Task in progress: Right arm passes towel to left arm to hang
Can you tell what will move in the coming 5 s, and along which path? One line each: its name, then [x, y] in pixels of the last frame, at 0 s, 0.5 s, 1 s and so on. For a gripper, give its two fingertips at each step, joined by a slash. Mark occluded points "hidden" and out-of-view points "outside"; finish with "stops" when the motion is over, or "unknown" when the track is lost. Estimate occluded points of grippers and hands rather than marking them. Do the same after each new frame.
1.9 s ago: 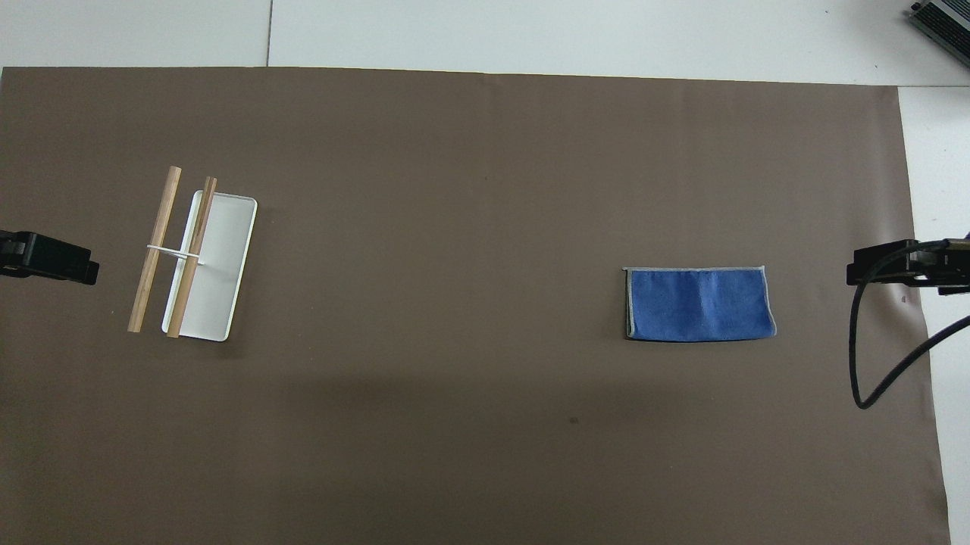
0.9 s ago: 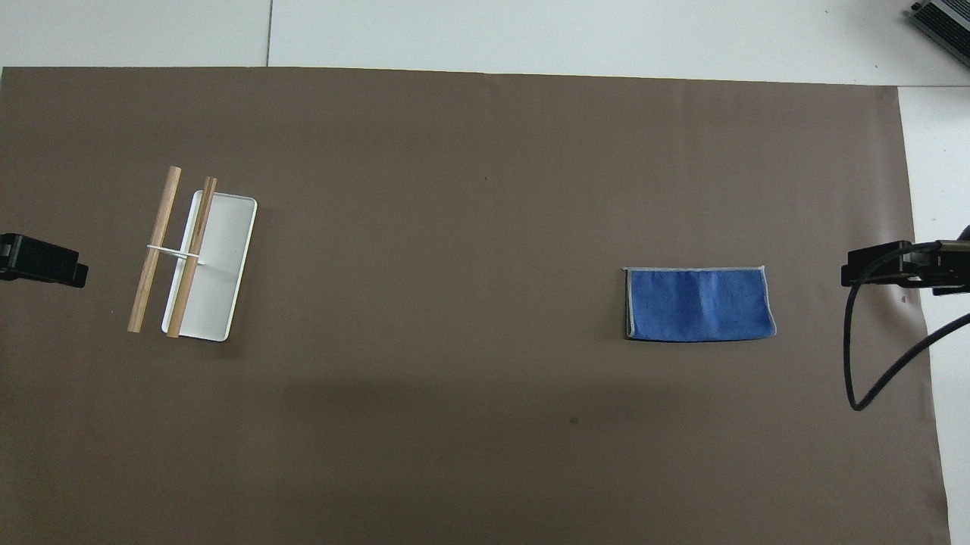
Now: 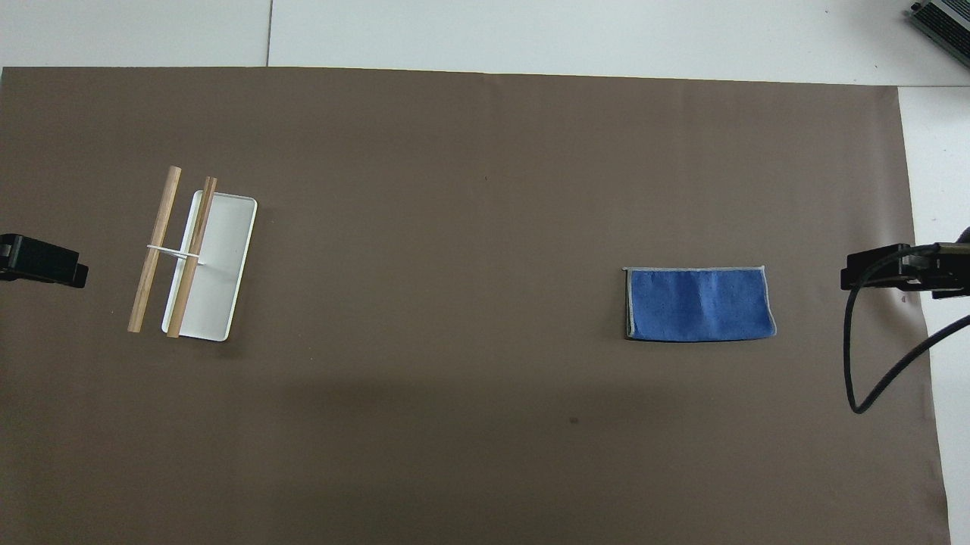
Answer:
blue towel: [700, 304] [700, 304] [700, 304] [700, 304] [700, 304] [700, 304] [700, 304] [700, 304] [700, 304] [690, 299] [677, 289]
robot's right gripper: [935, 288]/[849, 279] [935, 288]/[849, 280] [929, 287]/[844, 278] [819, 277]/[751, 275] [762, 281]/[705, 282] [744, 286]/[689, 287] [730, 291]/[677, 293] [725, 299]/[674, 300] [720, 300]/[671, 300] [703, 298]/[681, 298] [689, 286]/[687, 286]

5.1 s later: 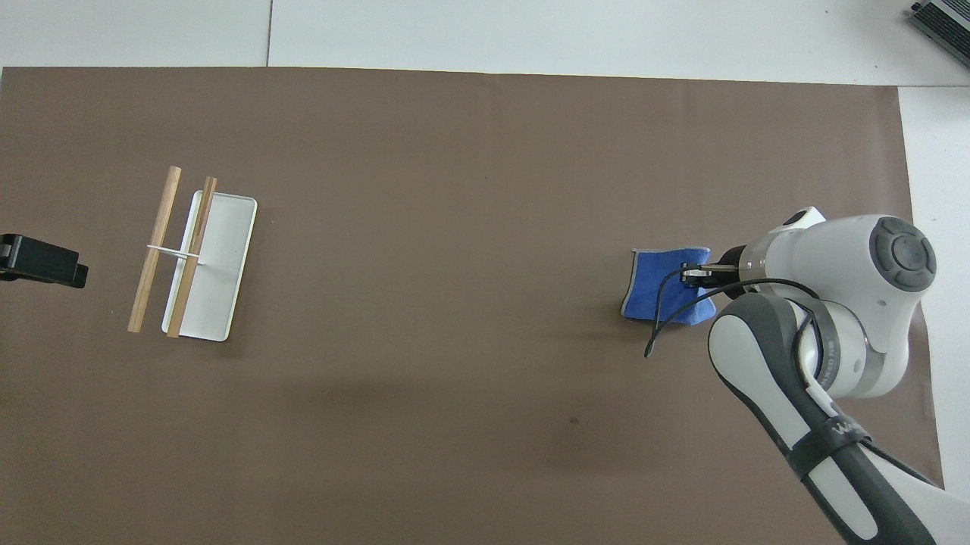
blue towel: [673, 286] [634, 268] [574, 251] [474, 235] [409, 229] [406, 230] [408, 232] [408, 232] [411, 230] [405, 230] [376, 241]
robot's left gripper: [75, 276]/outside [75, 276]/outside [75, 276]/outside [153, 263]/[63, 260] [269, 234]/[193, 264] [348, 206]/[301, 271] [369, 200]/[354, 281] [364, 177]/[367, 260] [373, 198]/[376, 232] [374, 212]/[374, 214] [359, 204]/[359, 206]
robot's right gripper: [690, 279]/[687, 279] [674, 258]/[671, 257] [588, 243]/[586, 242] [488, 222]/[487, 220] [433, 218]/[433, 215] [430, 221]/[429, 219] [431, 222]/[430, 219] [430, 223]/[429, 221] [429, 224]/[428, 222] [429, 224]/[429, 222] [458, 227]/[452, 191]

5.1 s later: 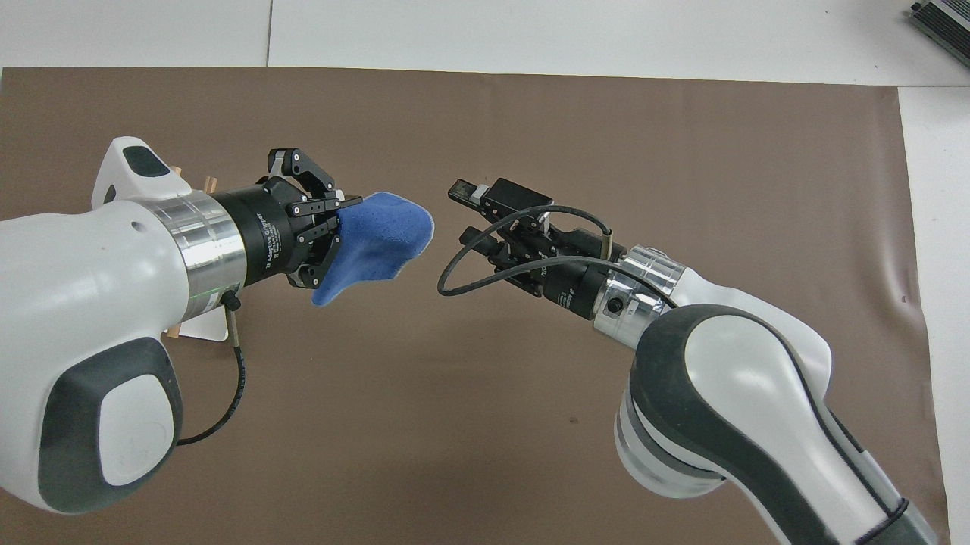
blue towel: [371, 242] [315, 221] [271, 203] [221, 224] [196, 233] [179, 236] [162, 240] [160, 242] [160, 242] [171, 243] [188, 244]
robot's left gripper: [353, 202]/[354, 204] [283, 177]/[283, 179] [233, 166]/[234, 168] [176, 194]/[177, 195] [145, 207]/[146, 208] [109, 205]/[110, 206] [78, 209]/[79, 210] [71, 214]/[72, 216] [61, 200]/[80, 218] [7, 168]/[59, 226] outside/[25, 228]
robot's right gripper: [462, 230]/[453, 190] [547, 205]/[513, 174] [663, 203]/[608, 198] [800, 227]/[729, 225] [965, 247]/[876, 231] outside/[883, 249] outside/[892, 250] outside/[894, 254] outside/[892, 256] outside/[889, 261] outside/[887, 262]

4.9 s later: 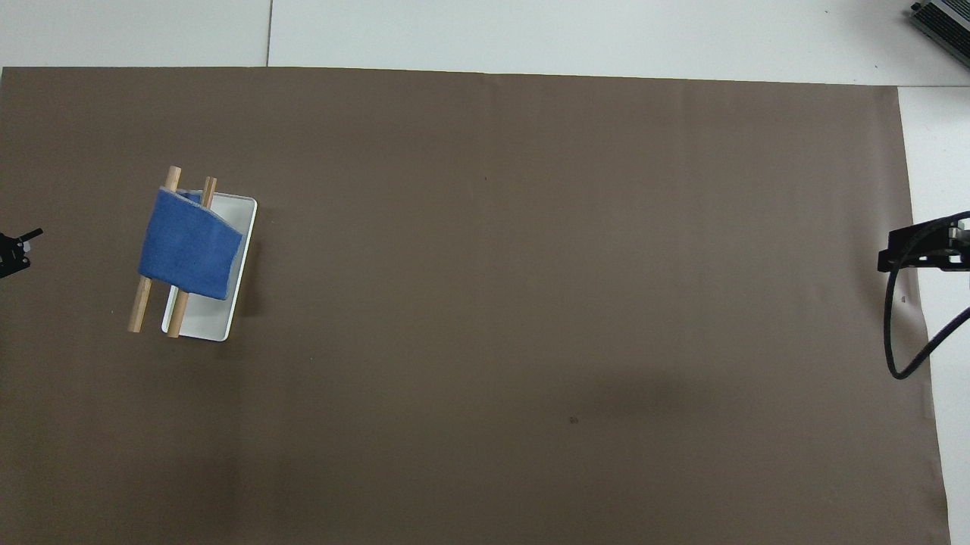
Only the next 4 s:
robot's left gripper: outside/[27, 227] [29, 143]/[31, 215] [157, 166]/[110, 219] [156, 211]/[78, 231] [124, 255]/[39, 249] [124, 266]/[38, 256] stops

